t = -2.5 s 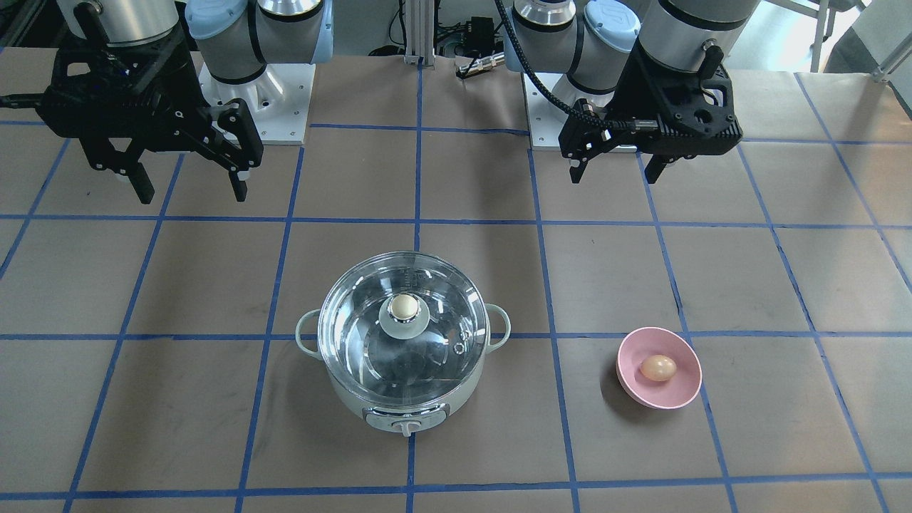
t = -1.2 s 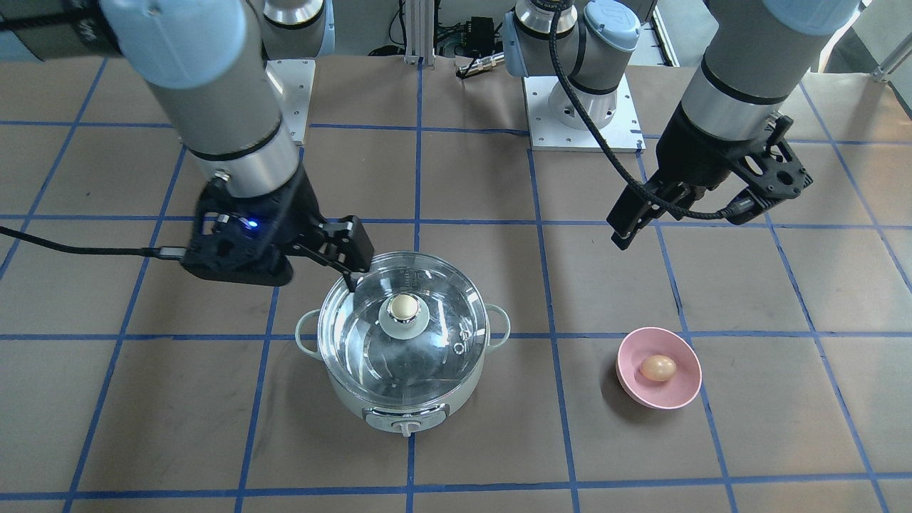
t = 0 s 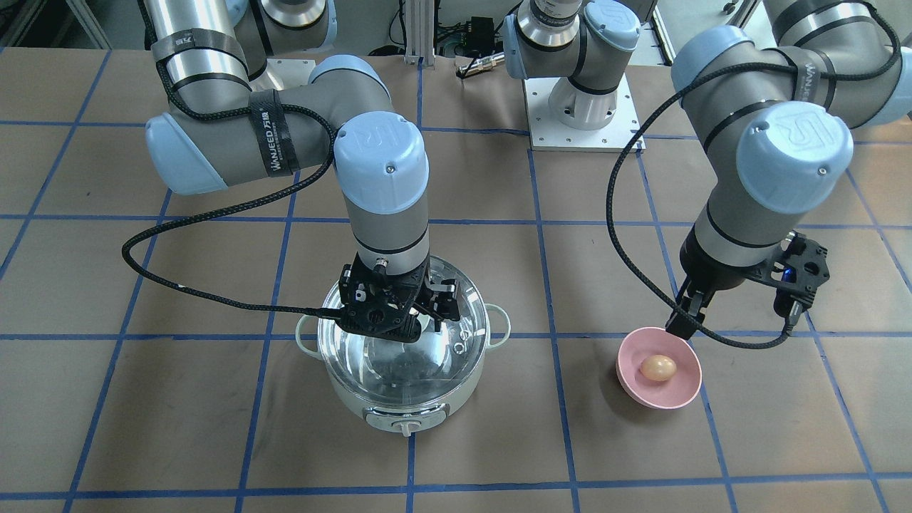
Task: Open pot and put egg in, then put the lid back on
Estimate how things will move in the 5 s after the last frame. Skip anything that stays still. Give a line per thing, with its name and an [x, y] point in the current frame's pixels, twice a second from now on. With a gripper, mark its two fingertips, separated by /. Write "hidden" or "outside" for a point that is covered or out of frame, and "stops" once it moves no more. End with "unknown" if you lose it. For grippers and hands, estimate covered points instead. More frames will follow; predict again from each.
glass pot lid: [403, 326] [403, 326] [370, 321] [306, 312] [242, 302] [194, 294] [159, 287] [142, 284] [141, 278] [142, 270] [151, 261]
robot's left gripper: [701, 281]/[686, 332] [693, 292]/[682, 342] [693, 301]/[683, 354] [684, 309]/[674, 362] [677, 323]/[673, 377] [673, 332]/[669, 383] [668, 340]/[664, 380] [663, 341]/[660, 381] [660, 345]/[657, 385] stops
robot's right gripper: [435, 326]/[376, 317] [425, 323]/[385, 317] [420, 315]/[387, 311] [414, 296]/[378, 294] [307, 284]/[266, 284] [177, 276]/[132, 277] [166, 270]/[121, 273] [159, 268]/[114, 271] [160, 266]/[116, 268] [163, 256]/[119, 257] [172, 251]/[130, 252]

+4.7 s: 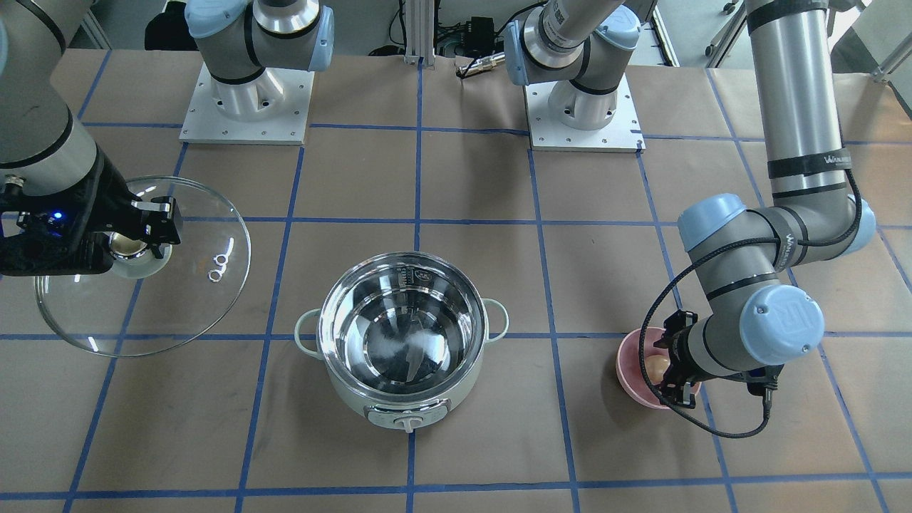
glass pot lid: [142, 266] [157, 258] [158, 258] [160, 258] [161, 258] [160, 259] [160, 259] [160, 259] [160, 259] [163, 263] [170, 269]
brown egg: [657, 368] [657, 368] [661, 365] [665, 362] [660, 358] [631, 351] [580, 338] [511, 322] [438, 308] [401, 303] [388, 305]
robot's left gripper: [658, 347]/[656, 389] [657, 348]/[654, 388] [655, 354]/[653, 380] [661, 353]/[660, 379] [678, 348]/[678, 375] [644, 342]/[648, 371] [543, 320]/[548, 350] [444, 293]/[449, 322] [407, 291]/[411, 319] [406, 288]/[409, 318] [419, 257]/[411, 312]

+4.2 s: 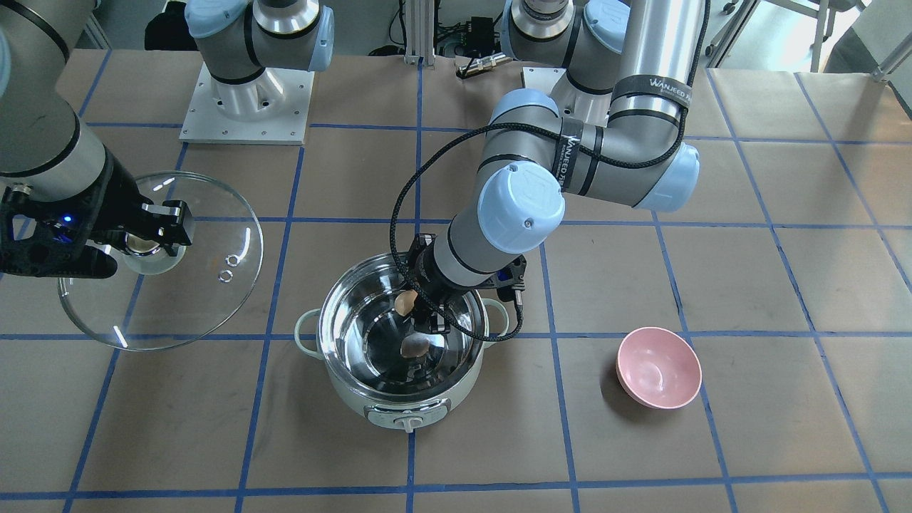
glass pot lid: [160, 259] [166, 265] [172, 271] [207, 284] [312, 317] [361, 323] [396, 322] stops
brown egg: [409, 302] [396, 304] [383, 305] [373, 307] stops
robot's left gripper: [406, 291]/[410, 319] [406, 280]/[410, 320] [452, 255]/[430, 304] [565, 267]/[514, 286] [661, 265]/[595, 263] [717, 258]/[649, 254] [716, 246]/[653, 256] [669, 244]/[605, 255] [663, 242]/[597, 249] [657, 244]/[591, 249] [653, 238]/[585, 234]
robot's right gripper: [177, 253]/[136, 251] [177, 252]/[136, 251] [176, 254]/[135, 251] [220, 275]/[179, 272] [337, 307]/[299, 303] [398, 317]/[363, 311] [418, 316]/[385, 310] [420, 318]/[387, 313] [417, 316]/[385, 310] [417, 317]/[383, 311] [415, 316]/[357, 309]

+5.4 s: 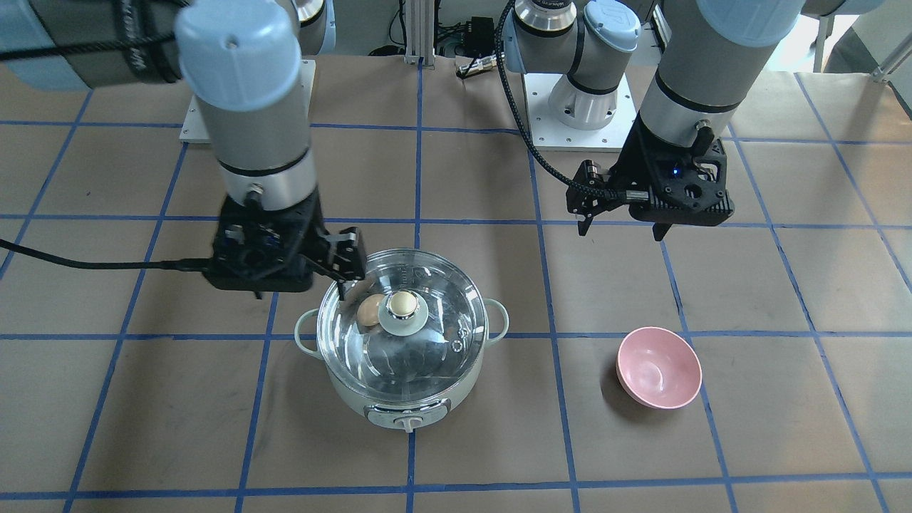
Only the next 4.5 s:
robot's right gripper: [302, 287]/[223, 287] [198, 231]/[109, 233] [248, 208]/[162, 213] [256, 210]/[171, 214] [263, 212]/[179, 216] stops

